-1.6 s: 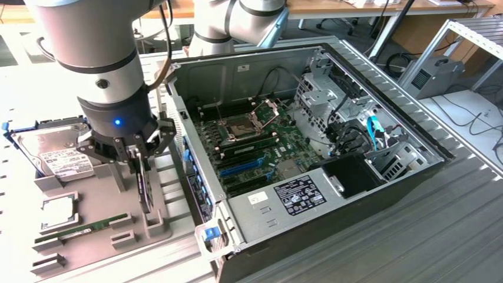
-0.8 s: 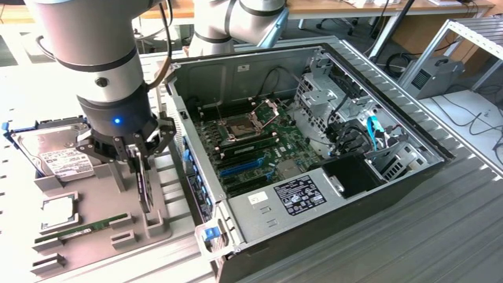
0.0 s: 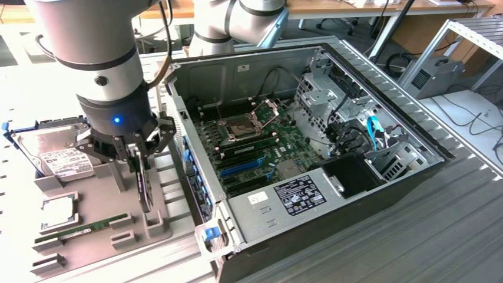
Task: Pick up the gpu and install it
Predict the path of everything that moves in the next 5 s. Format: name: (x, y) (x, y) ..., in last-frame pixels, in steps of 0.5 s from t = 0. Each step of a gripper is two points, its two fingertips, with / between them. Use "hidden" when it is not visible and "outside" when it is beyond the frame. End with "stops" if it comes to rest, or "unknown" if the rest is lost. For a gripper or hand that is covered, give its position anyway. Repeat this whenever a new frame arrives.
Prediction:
gripper: (147, 166)/(136, 168) (146, 165)/(136, 168) (146, 165)/(136, 167) (146, 165)/(136, 167) (146, 164)/(135, 167) (146, 162)/(135, 164) (145, 160)/(134, 163) (145, 158)/(134, 160) stops

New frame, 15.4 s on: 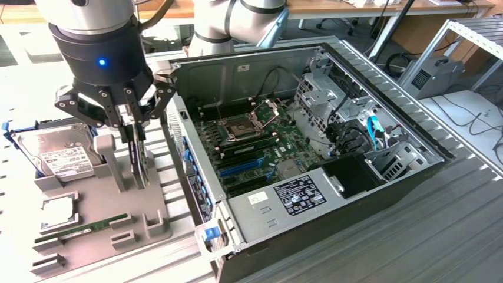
gripper: (141, 136)/(129, 138) (141, 135)/(129, 138) (141, 135)/(129, 137) (141, 134)/(129, 136) (141, 132)/(128, 135) (141, 131)/(128, 134) (140, 130)/(128, 133) (140, 129)/(127, 131) stops

